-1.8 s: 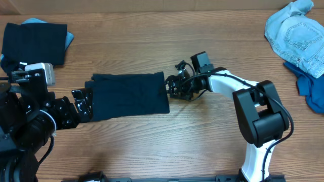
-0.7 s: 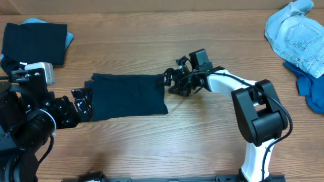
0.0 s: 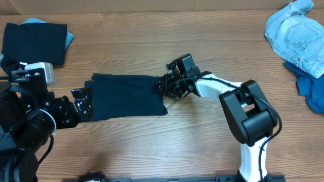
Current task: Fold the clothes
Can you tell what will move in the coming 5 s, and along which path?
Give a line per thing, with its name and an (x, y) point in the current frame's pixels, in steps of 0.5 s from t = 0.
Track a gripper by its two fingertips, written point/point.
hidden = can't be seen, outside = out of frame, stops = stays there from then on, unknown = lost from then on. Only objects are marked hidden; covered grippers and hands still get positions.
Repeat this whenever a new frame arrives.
dark navy garment: (126, 96) (136, 94) (171, 82) (179, 79) (179, 79) (180, 79) (177, 75) (170, 74) (166, 76) (176, 75) (184, 73)
robot's right gripper: (153, 90)/(159, 93) (170, 88)/(171, 88) (208, 75)/(211, 77) (210, 70)/(222, 77) (205, 74)/(216, 82) (210, 82)/(211, 83) (206, 60)/(206, 60) (171, 67)/(171, 67) (167, 76)/(168, 76) (179, 71)/(179, 71) (206, 59)/(206, 59)

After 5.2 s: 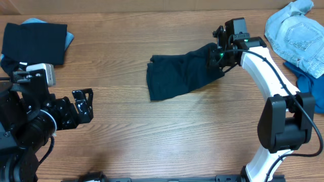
dark navy garment: (184, 73) (176, 73) (166, 76) stops
robot's left gripper: (56, 98)/(91, 91) (56, 98)/(91, 91) (56, 98)/(91, 91) (56, 98)/(91, 91) (56, 98)/(91, 92) (56, 98)/(91, 92) (58, 100)/(92, 93) (58, 102)/(93, 95) (61, 98)/(95, 92) (109, 81)/(125, 72) (116, 80)/(130, 71)
robot's right gripper: (208, 61)/(208, 61) (188, 65)/(189, 64) (162, 73)/(165, 72) (151, 72)/(158, 70) (152, 75)/(153, 75) (154, 71)/(162, 71) (176, 51)/(184, 53) (178, 64)/(197, 67) (188, 63)/(206, 67) (203, 58)/(218, 67) (244, 45)/(257, 60)

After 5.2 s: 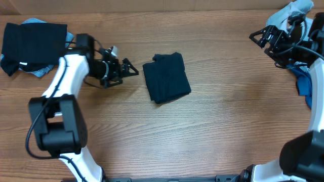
dark navy garment: (167, 78) (167, 78) (167, 78) (163, 79) (160, 80) (154, 76) (129, 56) (90, 50) (50, 43) (25, 40) (22, 41)
robot's left gripper: (124, 82)/(139, 73) (139, 86)/(154, 73) (146, 85)/(158, 73) (154, 87)/(163, 77) (158, 86)/(159, 86) (145, 76)/(146, 75) (131, 54)/(131, 54) (71, 39)/(72, 39) (23, 29)/(24, 29) (15, 21)/(17, 19) (13, 28)/(16, 26)
robot's right gripper: (251, 37)/(266, 50) (251, 38)/(266, 53) (251, 38)/(266, 52) (251, 38)/(266, 52) (251, 38)/(266, 52) (251, 37)/(266, 51) (252, 37)/(267, 51) (252, 37)/(267, 51) (251, 41)/(267, 55) (250, 44)/(265, 59) (248, 49)/(264, 65)

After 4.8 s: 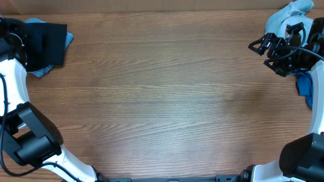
dark navy garment: (21, 42) (23, 39) (26, 41) (28, 42) (30, 44) (30, 47) (30, 49) stops
robot's left gripper: (12, 29)/(14, 27) (18, 26)/(20, 24) (32, 30)/(34, 28) (17, 49)/(27, 33) outside/(7, 36) (27, 48)/(33, 45) (35, 65)/(39, 63) (12, 47)/(20, 43) (5, 40)/(18, 34) (17, 58)/(27, 52) (4, 47)/(18, 38)
robot's right gripper: (249, 47)/(264, 62) (248, 50)/(263, 66) (248, 50)/(263, 66) (248, 51)/(263, 66) (247, 51)/(263, 67) (247, 51)/(263, 67) (247, 53)/(262, 69) (247, 52)/(263, 68) (247, 54)/(263, 70) (246, 60)/(262, 77) (246, 59)/(262, 76)

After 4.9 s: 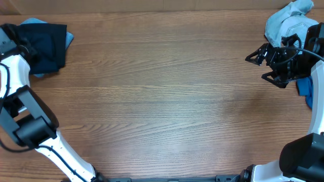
robot's left gripper: (11, 54)/(23, 46) (9, 47)/(25, 37) (18, 56)/(34, 46) outside/(24, 10) (46, 62)/(75, 54) (70, 68)/(103, 65) stops
robot's right gripper: (246, 60)/(262, 76) (246, 60)/(262, 77) (245, 62)/(262, 78) (249, 43)/(268, 54) (256, 40)/(280, 46) (255, 43)/(278, 49) (255, 43)/(278, 49) (255, 43)/(278, 49) (239, 48)/(268, 38) (225, 109)/(253, 95) (219, 117)/(245, 105)

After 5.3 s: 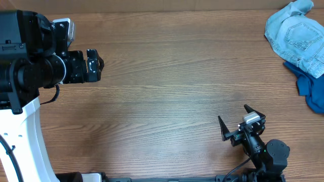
robot's left gripper: (69, 68)/(103, 65) (69, 68)/(103, 65) (69, 68)/(103, 65) (71, 38)/(105, 45) (84, 63)/(115, 73) (90, 99)/(119, 107) (95, 109)/(121, 115) stops

